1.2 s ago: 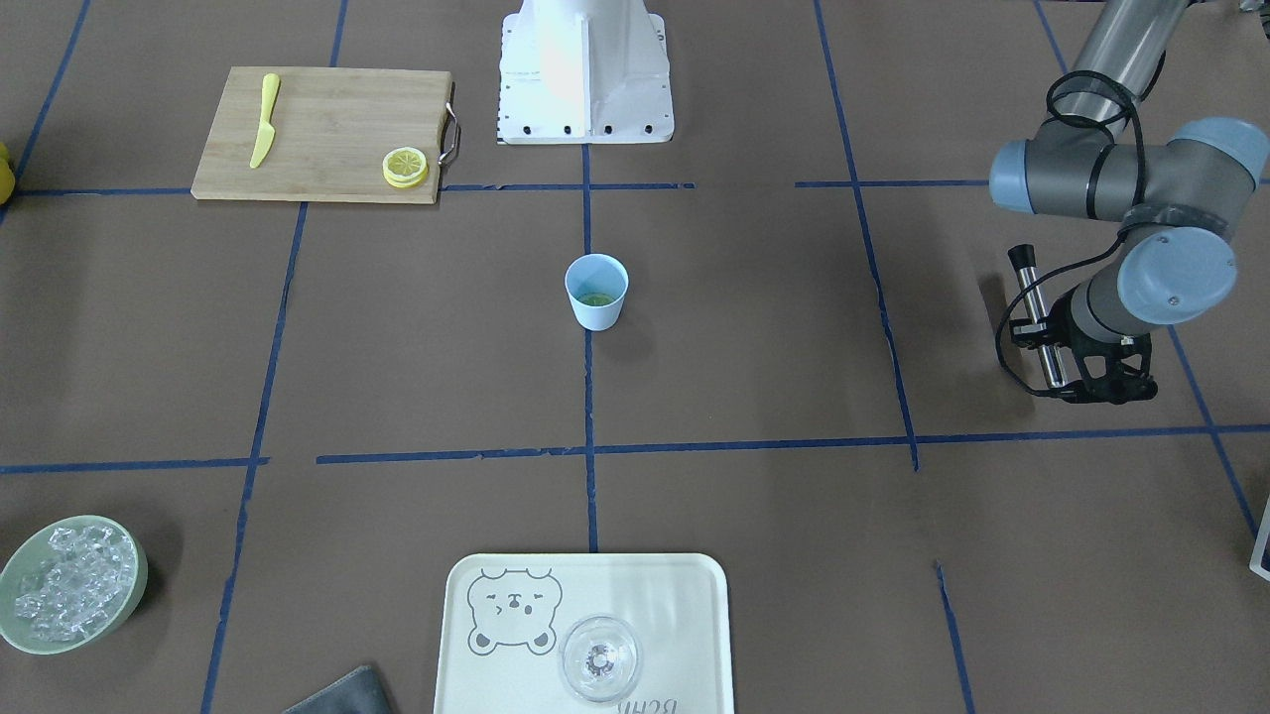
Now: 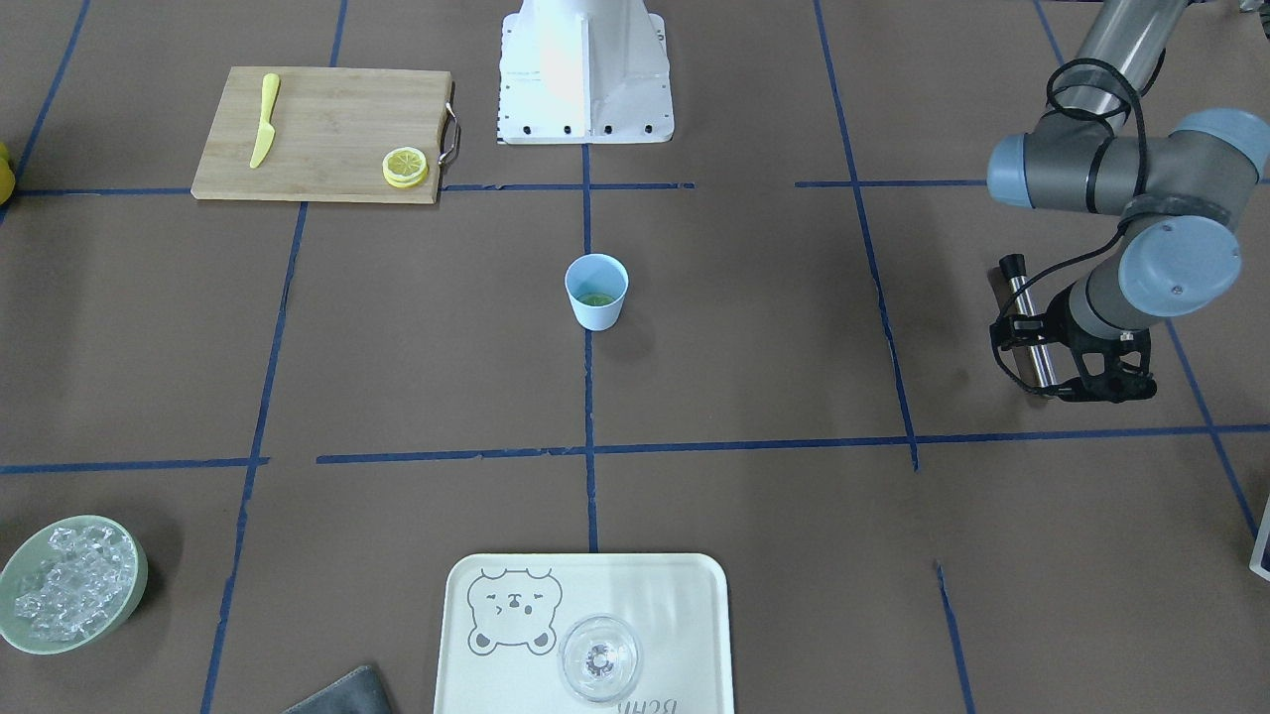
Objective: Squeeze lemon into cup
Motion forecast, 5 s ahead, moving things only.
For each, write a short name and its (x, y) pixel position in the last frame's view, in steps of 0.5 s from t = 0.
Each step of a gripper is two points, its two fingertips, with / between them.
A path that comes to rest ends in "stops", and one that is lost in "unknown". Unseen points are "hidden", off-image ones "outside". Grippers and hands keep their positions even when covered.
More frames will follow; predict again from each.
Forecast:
robot's left gripper: (1077, 340)/(1006, 343) (1115, 337)/(1034, 335) outside/(1187, 327) outside outside outside outside outside stops

